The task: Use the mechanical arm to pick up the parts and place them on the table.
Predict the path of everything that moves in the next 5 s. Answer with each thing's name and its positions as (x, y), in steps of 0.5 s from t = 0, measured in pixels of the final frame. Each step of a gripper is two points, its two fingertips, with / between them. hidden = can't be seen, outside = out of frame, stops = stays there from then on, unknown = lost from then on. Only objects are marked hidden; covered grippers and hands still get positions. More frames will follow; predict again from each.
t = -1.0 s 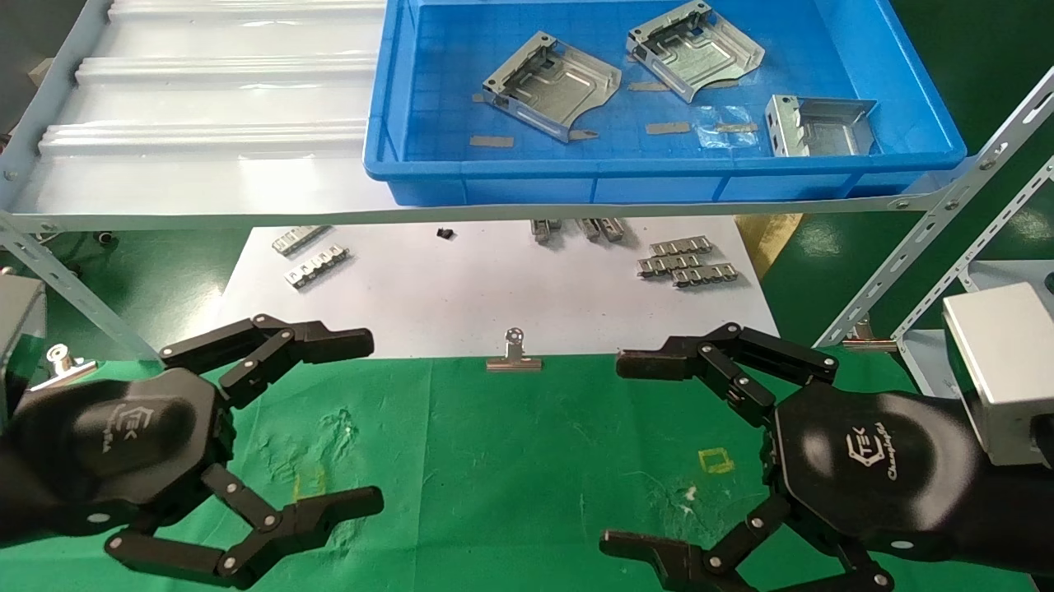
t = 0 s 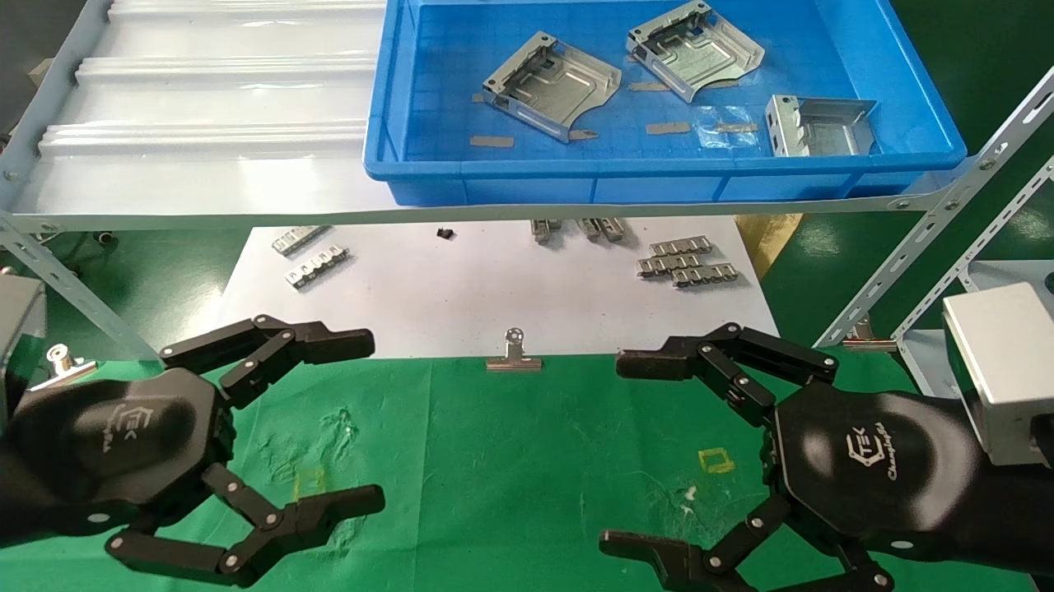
silver sheet-metal bracket: (693, 49) (693, 49) (693, 49) (693, 49) (693, 49) (693, 49) (693, 49) (692, 48) (688, 51) hidden (675, 174)
robot's left gripper: (387, 535)/(393, 373) (397, 521)/(401, 381) (413, 485)/(414, 407) (420, 455)/(421, 433) (421, 448)/(421, 439) (421, 448)/(421, 440) (421, 448)/(421, 439) (419, 465)/(419, 424) (407, 501)/(409, 395) (391, 529)/(397, 376) (387, 535)/(393, 372)
robot's right gripper: (621, 561)/(624, 412) (621, 561)/(624, 412) (621, 562)/(624, 412) (589, 409)/(609, 298) (584, 108)/(633, 59) (620, 79)/(675, 45) (633, 82)/(680, 56) (631, 91)/(655, 76) (634, 69)/(640, 64) (627, 48)/(629, 45) (669, 233)/(669, 228)

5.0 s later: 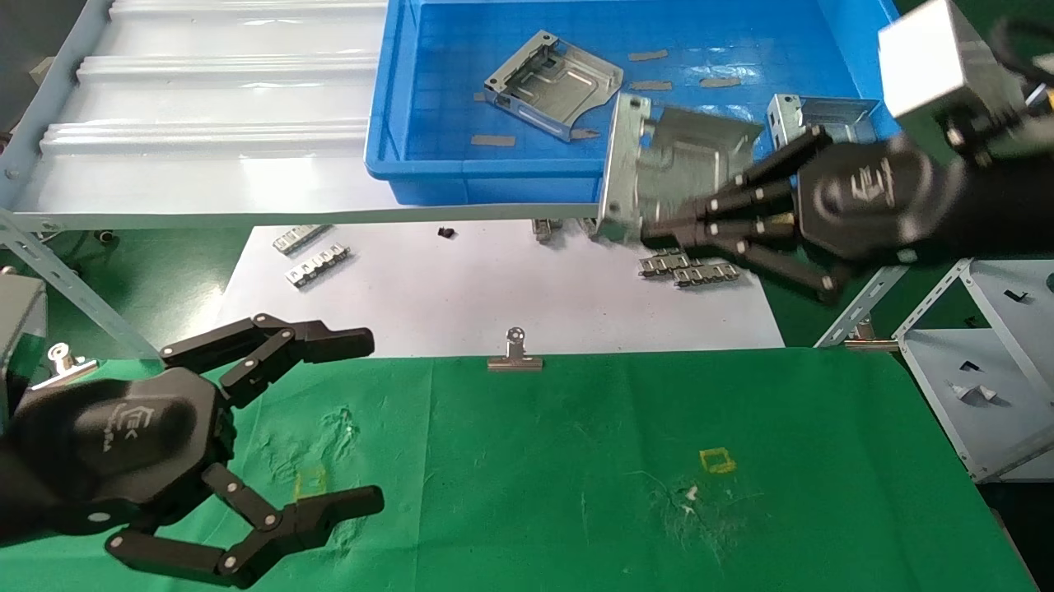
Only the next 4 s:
silver sheet-metal bracket: (675, 174) (720, 449) (730, 459) (728, 457) (730, 465) stops
robot's right gripper: (669, 233)/(669, 228) (719, 503)/(718, 498) (737, 528)/(736, 524) (734, 518)/(733, 514) (742, 524)/(738, 513) (717, 503)/(707, 466) (687, 522)/(673, 453) (627, 523)/(622, 437) (600, 515)/(604, 416)

